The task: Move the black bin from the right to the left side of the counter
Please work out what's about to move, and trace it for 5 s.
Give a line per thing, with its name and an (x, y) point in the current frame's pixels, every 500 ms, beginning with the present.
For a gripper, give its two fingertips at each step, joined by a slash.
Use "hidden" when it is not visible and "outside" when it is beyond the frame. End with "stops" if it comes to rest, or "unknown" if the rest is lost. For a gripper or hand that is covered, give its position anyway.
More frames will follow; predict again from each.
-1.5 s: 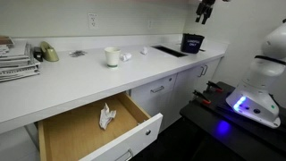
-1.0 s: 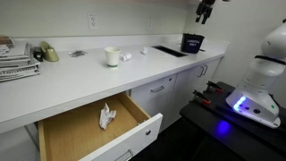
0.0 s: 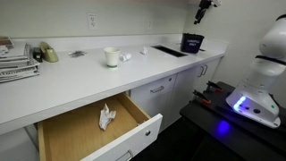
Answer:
black plastic bin: (192, 43) (192, 43) (192, 43) (192, 43) (192, 43) (194, 42) (196, 40) (196, 38) (191, 35) (184, 31) (181, 32)
gripper: (198, 23)/(195, 24) (197, 28)/(196, 29) (197, 29)/(196, 31) (195, 35)/(194, 37) (194, 38)/(194, 40) (194, 39)/(194, 39) (198, 35)/(199, 36) (201, 35)/(201, 35) (196, 30)/(197, 30) (193, 27)/(194, 28) (190, 28)/(191, 29)

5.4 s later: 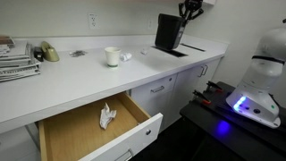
black plastic bin: (170, 32) (156, 33) (148, 35) (135, 39) (115, 44) (96, 48) (89, 57) (88, 63) stops
gripper: (182, 26)/(183, 27) (169, 23)/(170, 24) (158, 26)/(160, 27) (148, 28)/(150, 29) (127, 35)/(129, 35) (107, 36)/(109, 36) (102, 44)/(104, 44) (100, 52)/(102, 52) (95, 51)/(102, 51) (87, 32)/(106, 36) outside

